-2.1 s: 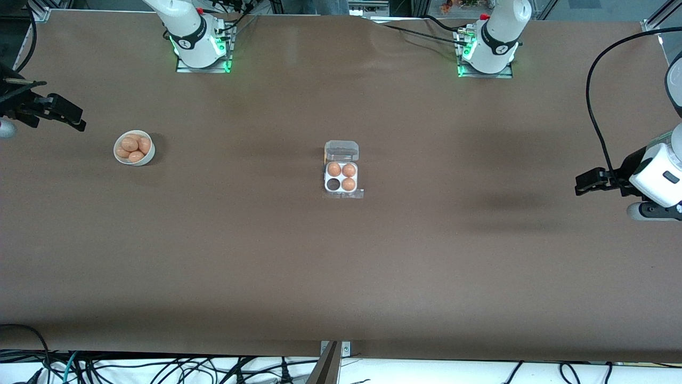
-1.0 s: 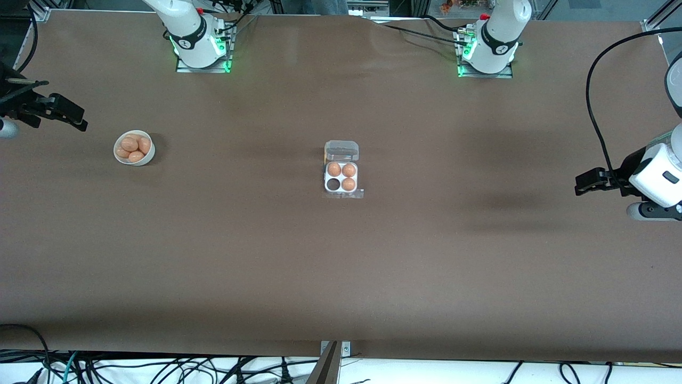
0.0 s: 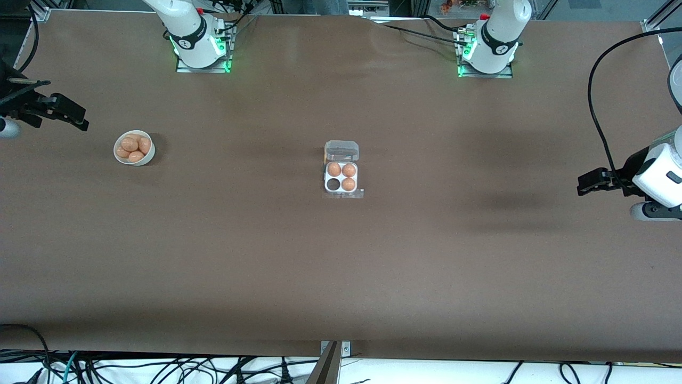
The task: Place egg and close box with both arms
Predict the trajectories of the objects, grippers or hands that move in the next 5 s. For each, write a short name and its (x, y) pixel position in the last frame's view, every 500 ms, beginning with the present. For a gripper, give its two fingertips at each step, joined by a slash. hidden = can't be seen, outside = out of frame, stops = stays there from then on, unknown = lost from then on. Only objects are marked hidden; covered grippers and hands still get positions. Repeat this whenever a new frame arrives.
robot's right gripper: (42, 124)/(85, 127) (43, 125)/(86, 128) (61, 141)/(101, 145) (87, 153)/(122, 157) (98, 146)/(129, 150) (108, 151)/(137, 155) (109, 148)/(138, 152) (110, 142)/(138, 146) (117, 141)/(137, 144) stops

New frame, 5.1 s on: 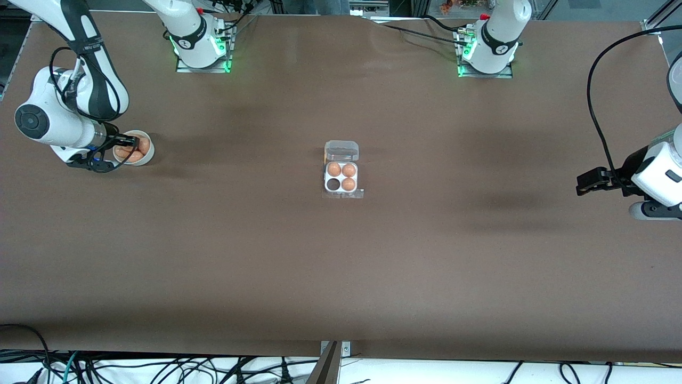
brown egg: (130, 144) (130, 144) (127, 146) (126, 148) hidden hidden hidden (333, 182) stops
robot's right gripper: (122, 142)/(136, 144) (121, 142)/(135, 144) (115, 144)/(130, 146) (124, 152)/(140, 154) (191, 162)/(207, 166) (259, 170)/(273, 176) (306, 172)/(319, 178) (323, 173)/(337, 179) (330, 176)/(343, 182) stops

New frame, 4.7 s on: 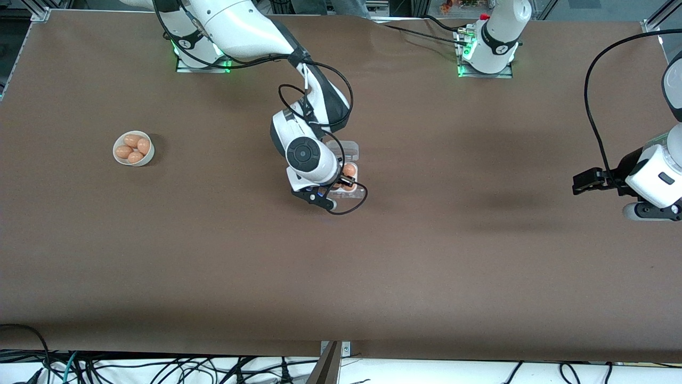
robot's left gripper: (576, 190)/(618, 191) (570, 191)/(612, 192) (531, 181)/(568, 183) (472, 142)/(494, 146) (416, 122)/(417, 122) (387, 116)/(388, 116) (368, 117)/(369, 117) (355, 121)/(356, 121) (349, 123)/(350, 123) (346, 132)/(347, 132) (343, 150)/(344, 150)
robot's right gripper: (330, 176)/(343, 181) (325, 175)/(347, 184) (312, 188)/(338, 199) (269, 206)/(297, 217) (221, 211)/(252, 220) (158, 199)/(194, 205) (87, 158)/(126, 165) (52, 134)/(94, 139) (42, 134)/(85, 138) (53, 138)/(95, 141) (53, 138)/(95, 141)

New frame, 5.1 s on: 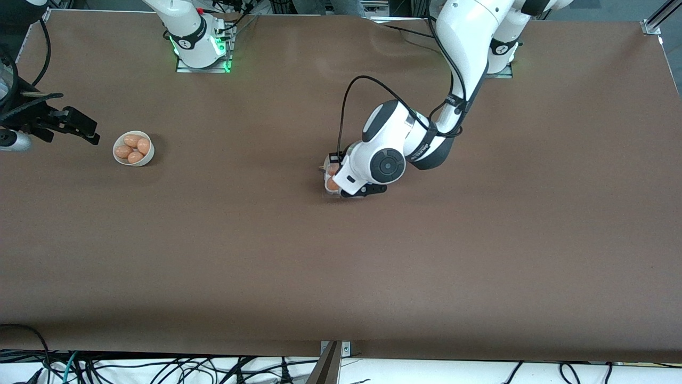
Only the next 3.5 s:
robot's left gripper: (344, 154)/(345, 154) (367, 186)/(383, 183) (461, 210)/(499, 205) (524, 222)/(564, 214) (580, 219)/(624, 212) (583, 199)/(625, 194) (583, 186)/(623, 182) (582, 186)/(622, 182)

